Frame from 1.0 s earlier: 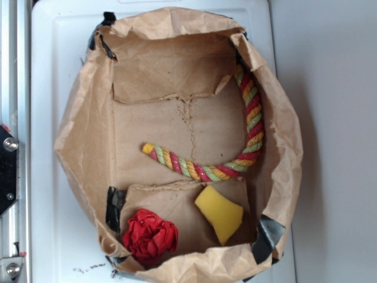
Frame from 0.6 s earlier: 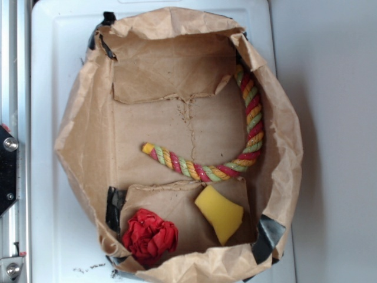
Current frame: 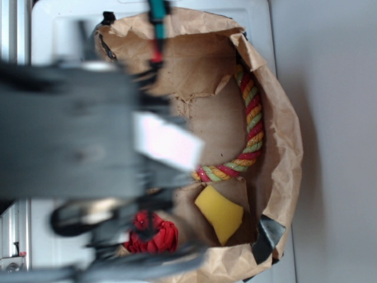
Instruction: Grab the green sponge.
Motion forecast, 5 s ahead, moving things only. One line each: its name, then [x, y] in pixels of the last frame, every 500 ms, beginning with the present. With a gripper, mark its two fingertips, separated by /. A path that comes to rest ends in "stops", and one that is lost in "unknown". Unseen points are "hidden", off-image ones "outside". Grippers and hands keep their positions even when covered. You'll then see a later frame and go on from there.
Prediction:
black robot gripper: [112, 94]/[112, 227] [154, 97]/[147, 220] [158, 106]/[150, 217] [178, 124]/[156, 219] [197, 142]/[167, 228] [210, 154]/[173, 234] [220, 160]/[180, 237] [231, 167]/[186, 240] [234, 170]/[190, 241] [236, 173]/[194, 242] [236, 179]/[197, 239]

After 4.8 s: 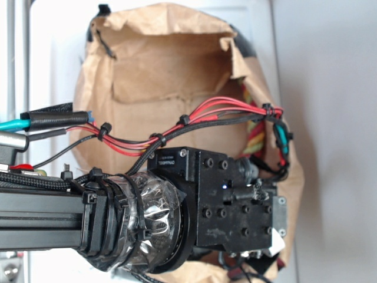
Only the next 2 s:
black robot gripper: [237, 175]/[194, 242] [236, 185]/[200, 235] [229, 190]/[200, 229] [213, 186]/[191, 225] [196, 182]/[182, 220]

